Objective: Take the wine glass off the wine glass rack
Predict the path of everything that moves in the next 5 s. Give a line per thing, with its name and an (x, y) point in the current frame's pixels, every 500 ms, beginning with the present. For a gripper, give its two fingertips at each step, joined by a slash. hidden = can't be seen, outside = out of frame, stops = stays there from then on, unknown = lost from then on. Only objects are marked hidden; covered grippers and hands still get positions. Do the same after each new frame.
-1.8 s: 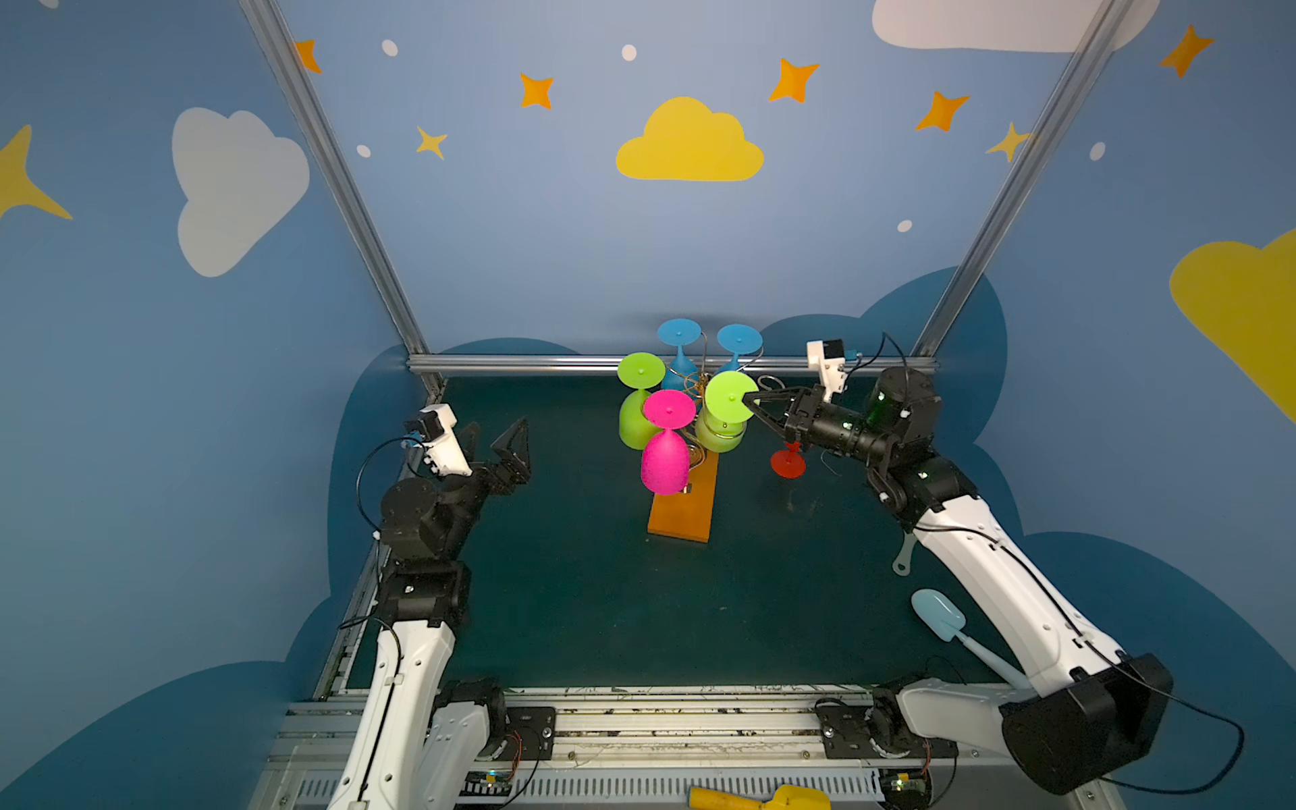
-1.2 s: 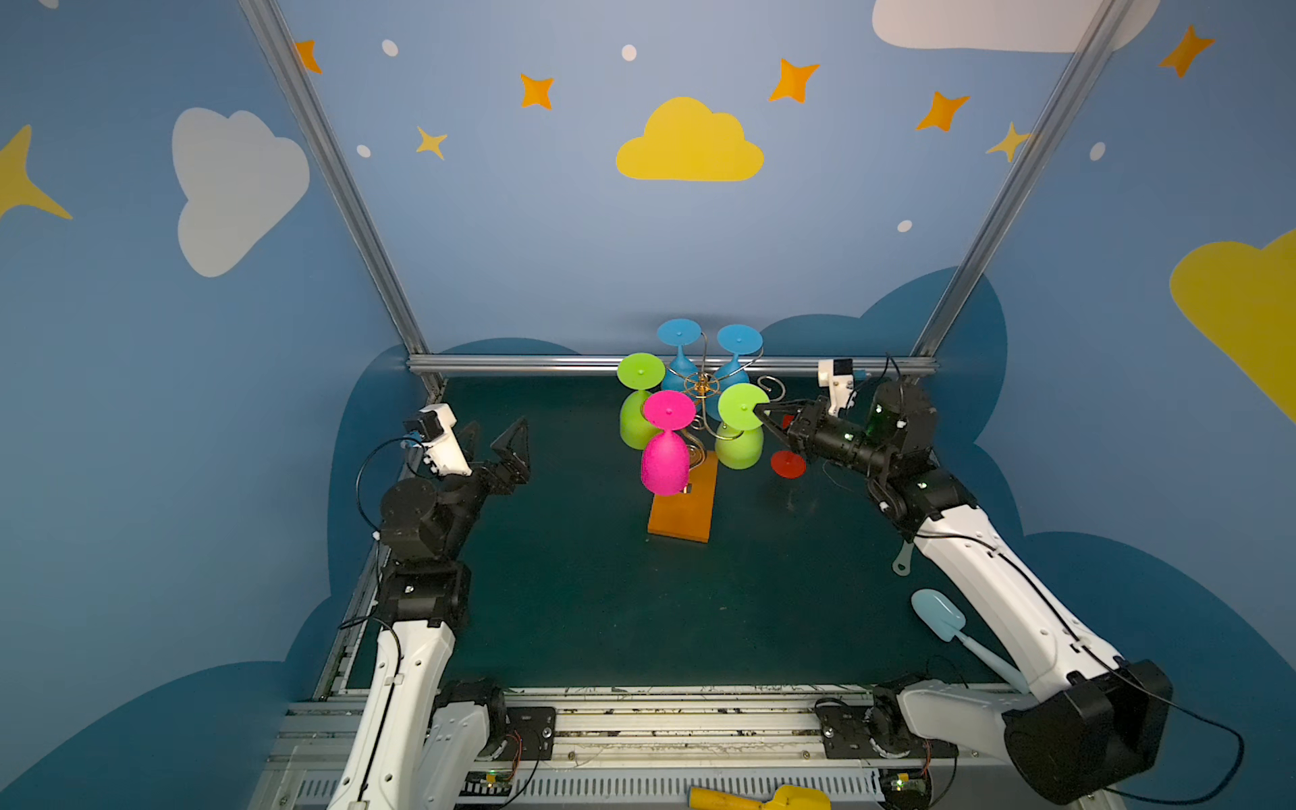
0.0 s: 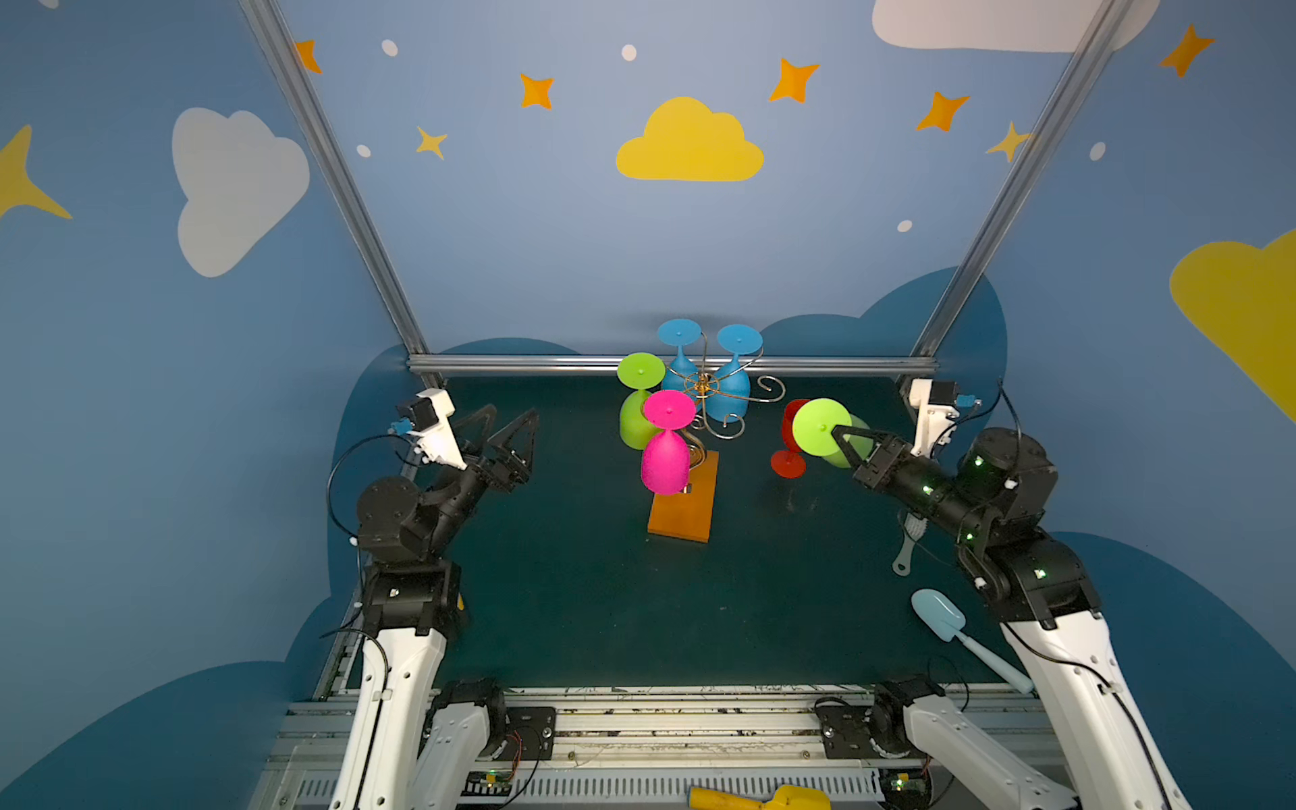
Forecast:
green plastic wine glass: (830, 431) (828, 395) (788, 381) (746, 376) (733, 370) (706, 354) (690, 348) stops
left gripper: (494, 407)/(537, 411) (597, 380)/(623, 403) (687, 379)/(701, 408) (720, 380)/(733, 403) (728, 388)/(736, 400) (712, 374)/(715, 381) (695, 361)/(697, 367) stops
right gripper: (832, 427)/(830, 433) (832, 402)/(830, 408) (796, 393)/(794, 400) (755, 391)/(753, 397) (742, 386)/(740, 393) (755, 388)/(753, 397) (760, 398)/(756, 408) (729, 399)/(724, 412) (711, 386)/(705, 404) (714, 376)/(704, 394) (715, 370)/(703, 388)

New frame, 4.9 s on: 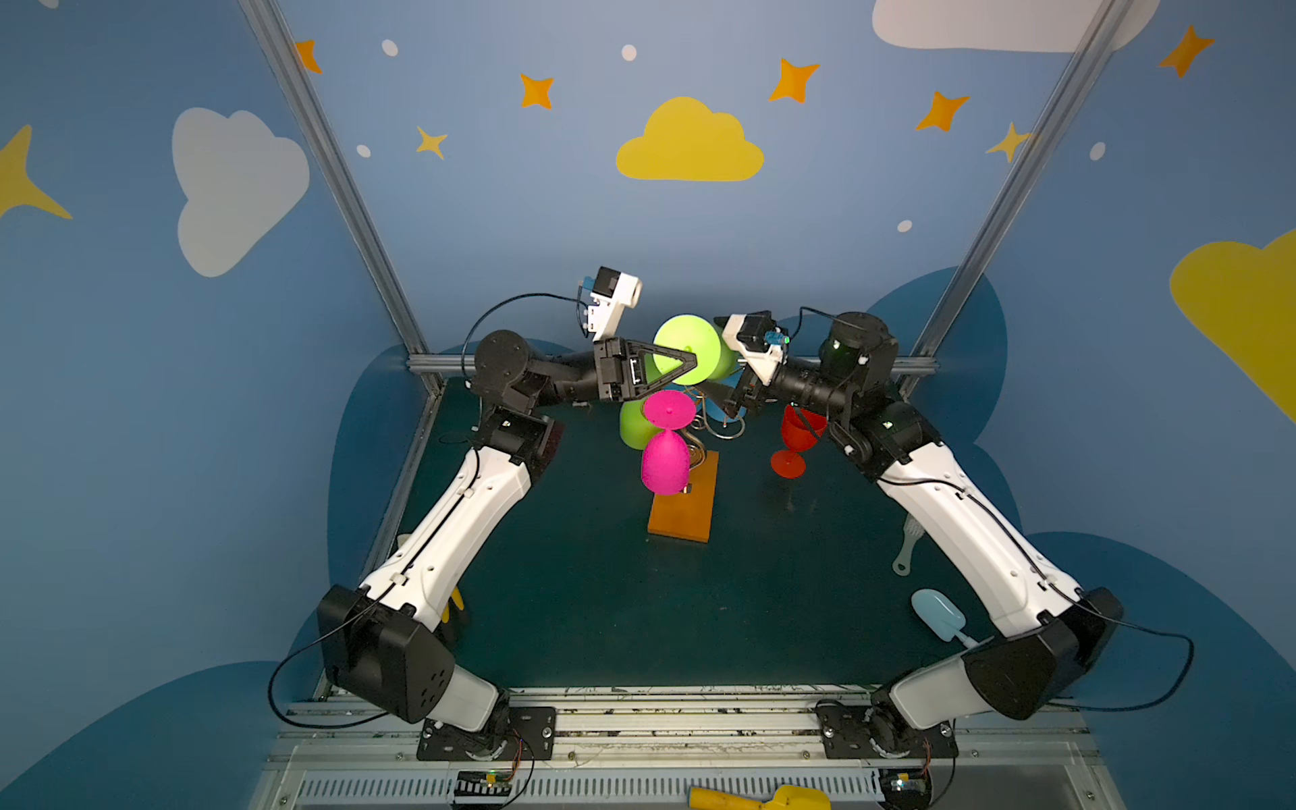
green plastic wine glass: (695, 350) (693, 347) (691, 344) (713, 352) (728, 361) (731, 372) (734, 383) (734, 386) (738, 396) stops
left gripper: (695, 356)/(697, 362) (693, 352)/(695, 358) (691, 348)/(693, 354) (677, 346)/(681, 359) (673, 344)/(681, 367) (685, 343)/(697, 377) (696, 342)/(714, 387) (703, 349)/(714, 380) (696, 355)/(702, 364) (684, 367)/(690, 373) (674, 370)/(680, 376)
right gripper: (715, 371)/(703, 389) (713, 368)/(702, 385) (711, 364)/(701, 381) (727, 375)/(716, 392) (740, 386)/(727, 405) (746, 399)/(731, 420) (752, 412)/(736, 434) (752, 416)/(735, 437) (754, 419)/(733, 439) (758, 425)/(737, 446) (763, 423)/(746, 440)

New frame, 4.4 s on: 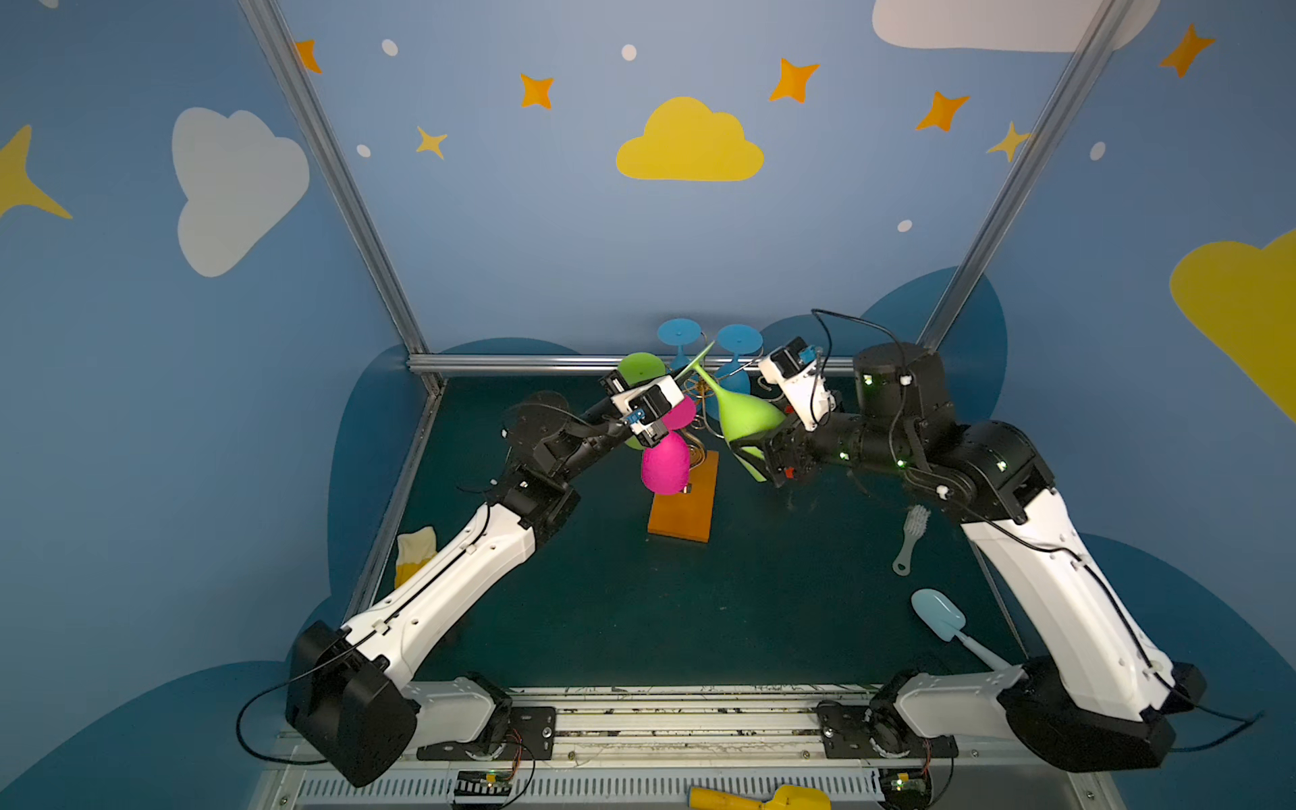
green plastic wine glass: (743, 409) (736, 406) (730, 404) (723, 401) (753, 380) (784, 359) (877, 376) (889, 435) (869, 448) (853, 452) (847, 450)
left gripper: (686, 367)/(693, 373) (676, 369)/(682, 375) (665, 372)/(671, 378) (654, 375)/(660, 381) (646, 380)/(657, 379) (637, 386)/(654, 377) (575, 382)/(584, 386) (539, 405)/(545, 413) (534, 405)/(538, 411) stops
right gripper: (757, 425)/(735, 448) (762, 423)/(745, 441) (767, 421)/(754, 435) (772, 419)/(763, 429) (800, 398)/(792, 408) (828, 377)/(820, 388) (907, 386)/(903, 393) (909, 426)/(905, 436) (880, 431)/(878, 439) (863, 427)/(861, 435) (859, 427)/(857, 435)

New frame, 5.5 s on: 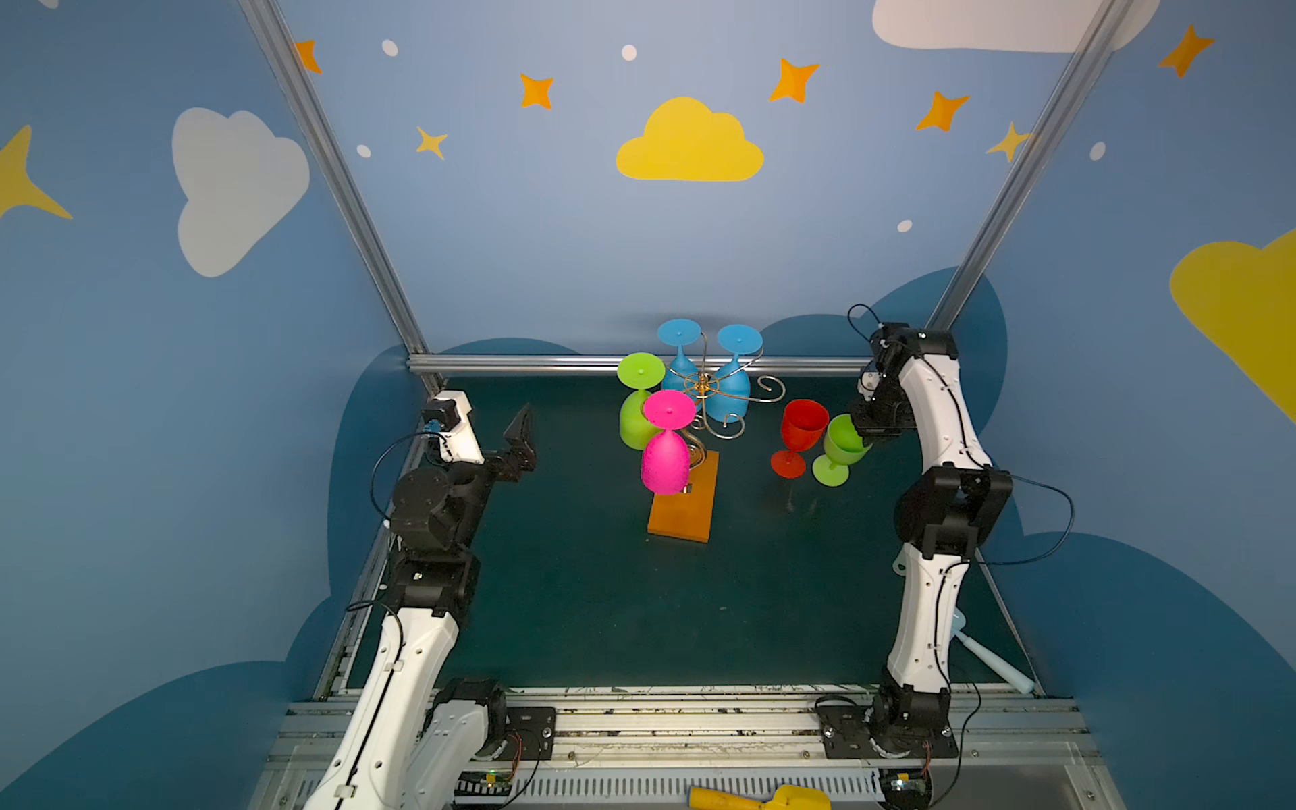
left gripper: (526, 405)/(533, 413) (526, 407)/(533, 413) (528, 407)/(534, 411) (553, 399)/(562, 405) (609, 407)/(619, 414) (648, 414)/(656, 420) (664, 409)/(670, 416) (664, 407)/(668, 413) (660, 407)/(664, 413) stops
right gripper: (855, 421)/(853, 431) (882, 408)/(878, 420) (879, 413)/(872, 424) (862, 435)/(856, 445) (849, 441)/(843, 453) (840, 444)/(836, 456) stops

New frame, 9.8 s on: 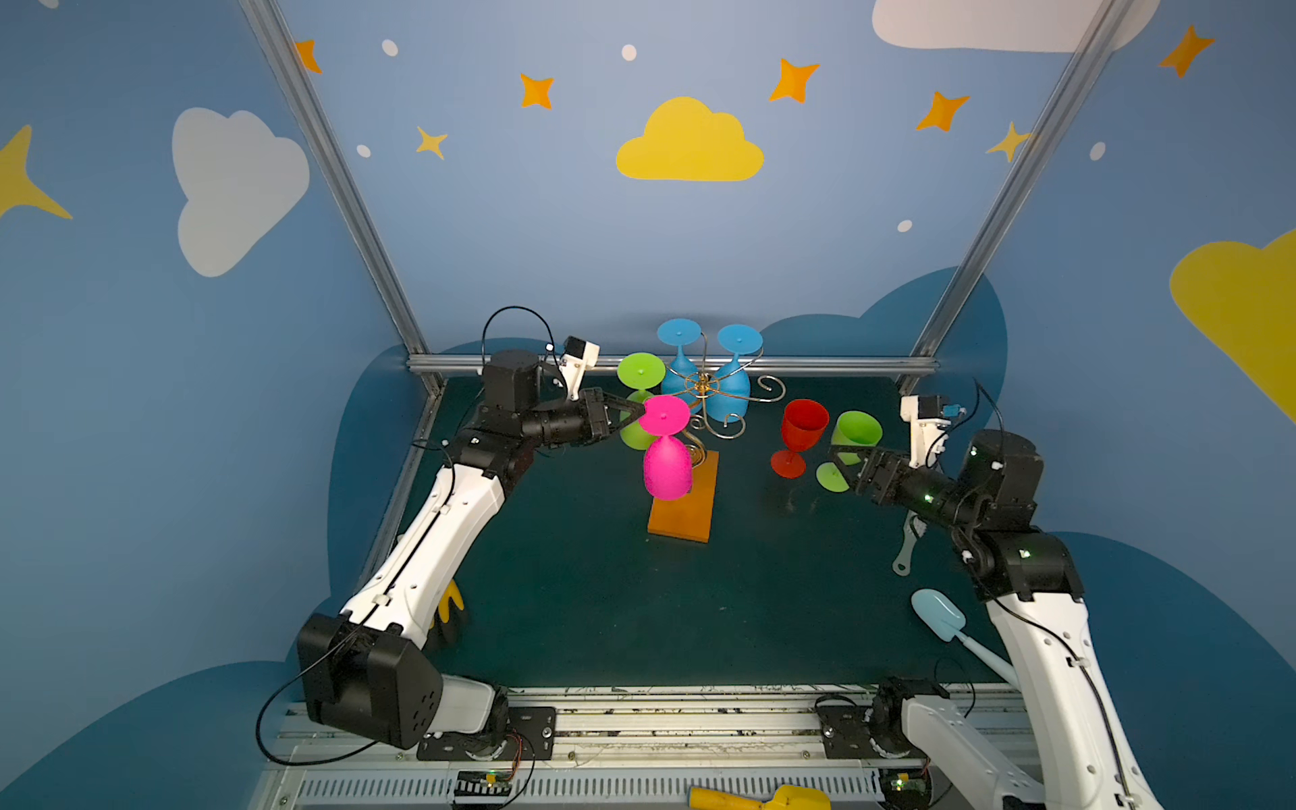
left gripper: (642, 407)/(646, 413) (638, 403)/(642, 409) (638, 401)/(642, 407) (636, 398)/(640, 404) (636, 397)/(640, 403) (634, 393)/(638, 399) (638, 385)/(642, 391) (640, 381)/(644, 387) (644, 383)/(648, 391) (660, 405)/(664, 411) (652, 402)/(656, 409)

